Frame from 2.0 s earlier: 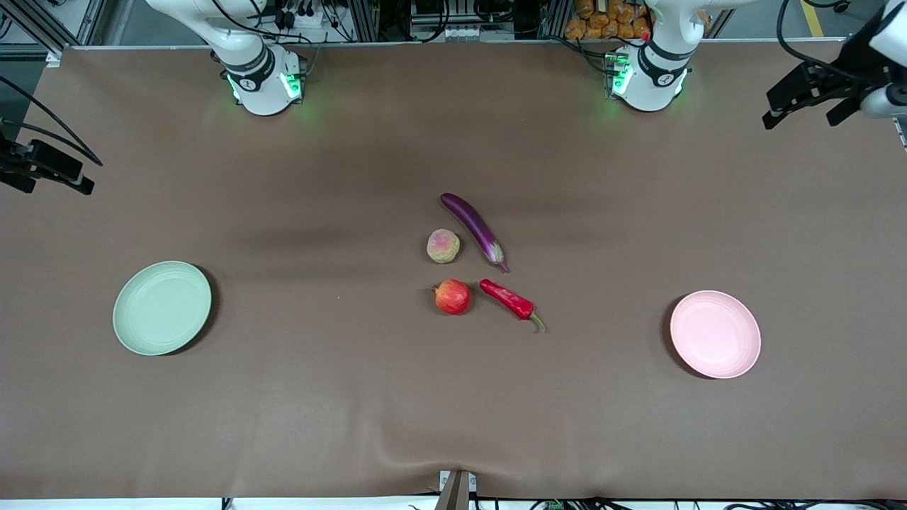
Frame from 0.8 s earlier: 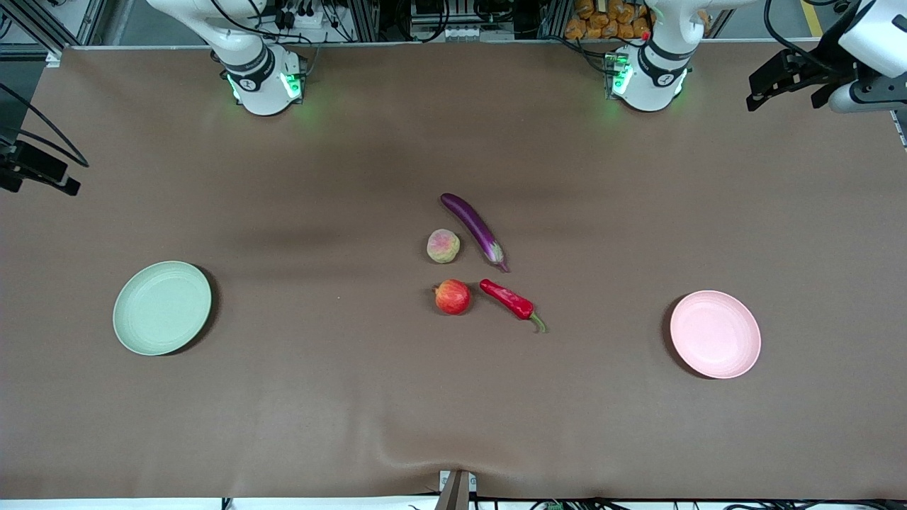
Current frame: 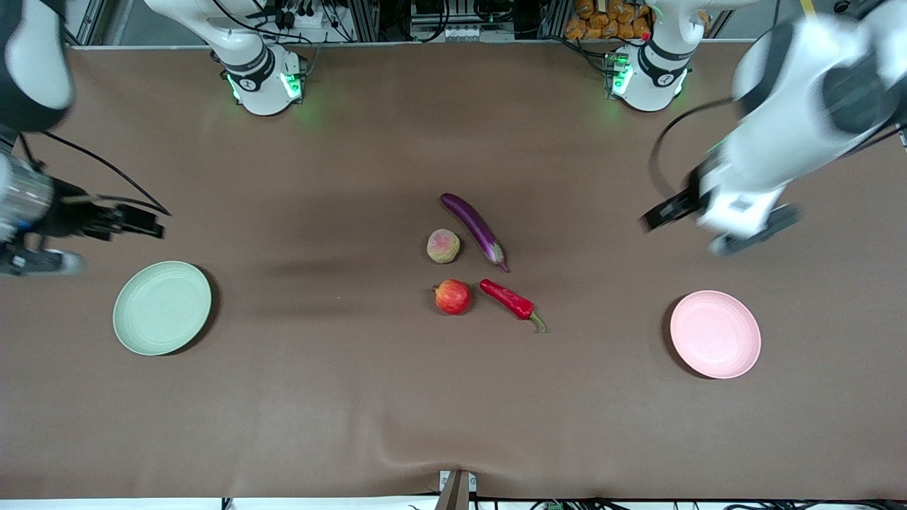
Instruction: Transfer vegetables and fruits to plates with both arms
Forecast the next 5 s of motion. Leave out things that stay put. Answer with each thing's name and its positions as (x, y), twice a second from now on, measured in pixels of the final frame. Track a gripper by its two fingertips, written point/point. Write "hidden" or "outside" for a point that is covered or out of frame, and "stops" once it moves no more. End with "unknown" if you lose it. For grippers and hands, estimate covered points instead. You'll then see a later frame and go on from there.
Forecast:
red chili pepper: (512, 302) (512, 302) (512, 302) (513, 304) (561, 320) (678, 352) (724, 351) (734, 338) stops
pink-green peach: (444, 246) (444, 246) (444, 246) (444, 246) (444, 246) (444, 246) (444, 246) (444, 246) (435, 247) (359, 254) (210, 268)
robot's left gripper: (651, 224)/(693, 204) (530, 296)/(553, 265) (500, 310)/(517, 279) (503, 310)/(513, 289) (536, 330)/(543, 320) (679, 365)/(688, 356) (716, 353)/(726, 345) (730, 343)/(743, 332) (721, 344)/(753, 321) (610, 320)/(637, 291) (495, 274)/(515, 248)
robot's right gripper: (110, 234)/(159, 232) (161, 249)/(206, 245) (207, 248)/(247, 245) (270, 235)/(311, 235) (336, 224)/(374, 231) (392, 219)/(427, 232) (417, 233)/(451, 243) (426, 240)/(460, 250) (428, 245)/(455, 253) (352, 239)/(383, 250) (190, 267)/(224, 272)

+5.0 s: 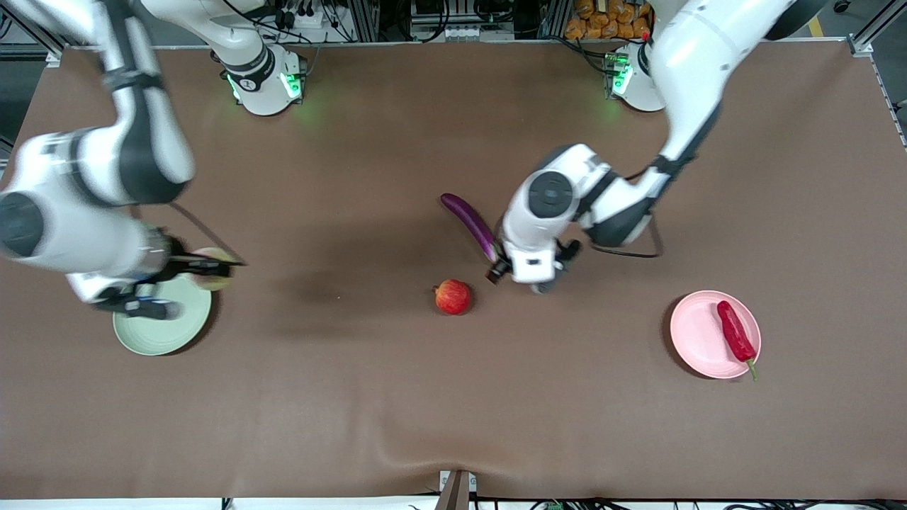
pink-green peach: (211, 268) (146, 290) (156, 310) hidden hidden hidden hidden (140, 302) stops
purple eggplant: (475, 229) (475, 230) (481, 241) (585, 275) (688, 310) (713, 322) (713, 326) stops
red pomegranate: (452, 297) (452, 297) (452, 297) (452, 297) (452, 297) hidden hidden hidden (337, 329) (170, 325) (159, 325)
robot's left gripper: (495, 274)/(516, 249) (468, 246)/(486, 224) (487, 259)/(496, 249) (615, 324)/(624, 313) (709, 337)/(723, 330) (733, 332)/(747, 328) (719, 342)/(733, 339) (702, 349)/(728, 345) (748, 323)/(794, 314) (807, 203)/(864, 188) (791, 164)/(849, 152)
robot's right gripper: (191, 267)/(225, 272) (126, 289)/(158, 286) (138, 314)/(167, 309) (113, 312)/(147, 304) (194, 330)/(230, 317) (343, 305)/(383, 302) (435, 295)/(473, 292) (431, 308)/(463, 304) (326, 329)/(364, 333) (141, 336)/(178, 332) (137, 328)/(176, 321)

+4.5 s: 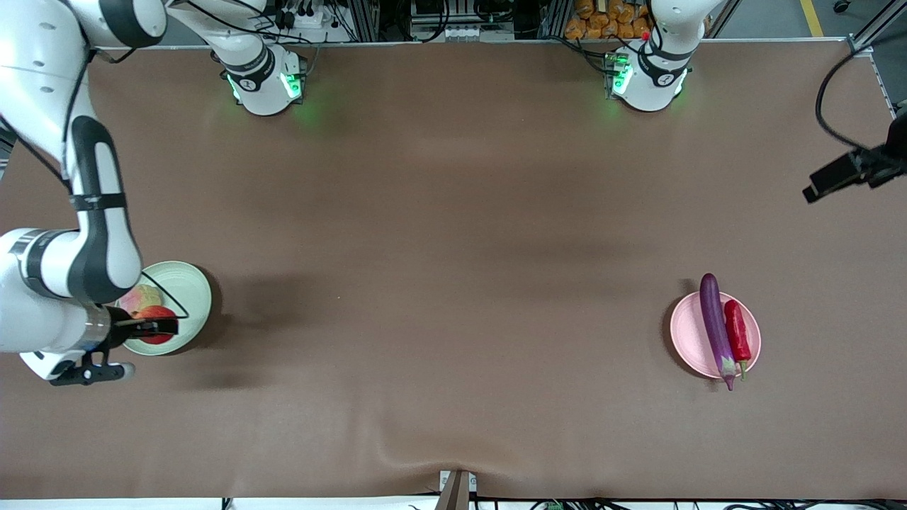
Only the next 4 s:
robot's left gripper: (808, 197)/(865, 183) (788, 164)/(846, 152) (790, 172)/(847, 160) (774, 169)/(832, 159) (775, 166)/(833, 156) (783, 167)/(840, 156) (791, 166)/(850, 155) stops
robot's right gripper: (137, 334)/(173, 330) (136, 326)/(175, 319) (81, 254)/(130, 243) (82, 172)/(137, 169) (61, 172)/(116, 171) stops

